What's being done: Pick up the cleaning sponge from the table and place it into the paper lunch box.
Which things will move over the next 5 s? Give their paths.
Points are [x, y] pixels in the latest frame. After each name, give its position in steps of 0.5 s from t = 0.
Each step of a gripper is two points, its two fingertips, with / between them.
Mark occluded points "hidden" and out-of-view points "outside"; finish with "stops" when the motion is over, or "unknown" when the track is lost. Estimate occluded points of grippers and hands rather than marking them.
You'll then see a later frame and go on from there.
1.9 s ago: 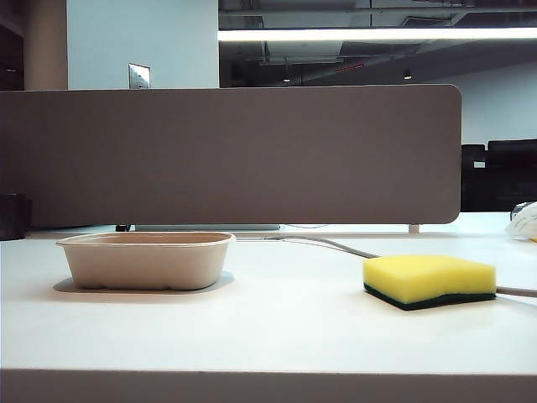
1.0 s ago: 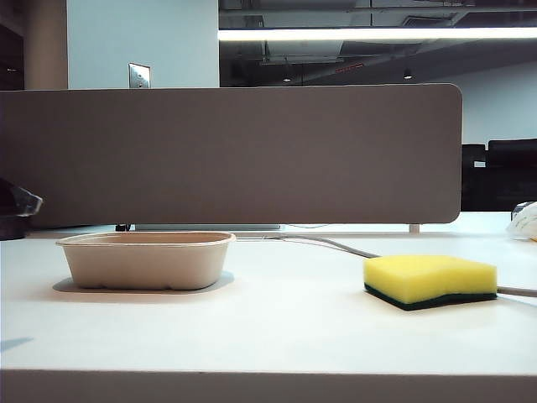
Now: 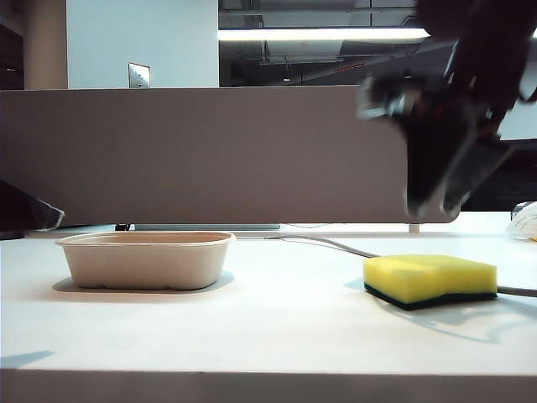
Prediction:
yellow and green sponge: [429, 281] [426, 283] [407, 281] [373, 279] [222, 157] [151, 174] [143, 200] [140, 219] [137, 223] [144, 226] [152, 184]
robot's left gripper: [47, 222]/[47, 222] [47, 222]/[47, 222] [47, 224]/[47, 224] [43, 223]/[43, 223] [2, 196]/[2, 196] outside stops
robot's right gripper: [396, 200]/[432, 204] [378, 299]/[420, 283] [377, 315]/[407, 305] [358, 299]/[363, 298] [206, 169]/[212, 171] [121, 179]/[128, 181] [94, 184]/[143, 200] [89, 183]/[156, 205] [127, 189]/[142, 193] [113, 181]/[147, 191] [127, 155]/[151, 162]

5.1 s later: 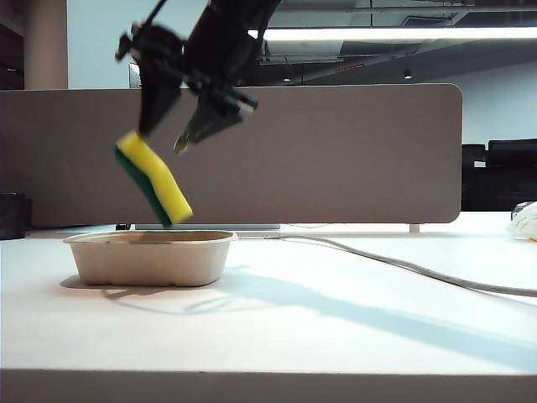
yellow and green sponge: [154, 178] [159, 213] [161, 226] stops
robot's right gripper: [121, 136]/[158, 149] [150, 144]/[152, 144] [126, 129]/[157, 139] [156, 75]/[159, 77] outside outside outside outside outside [504, 57]/[507, 58] outside

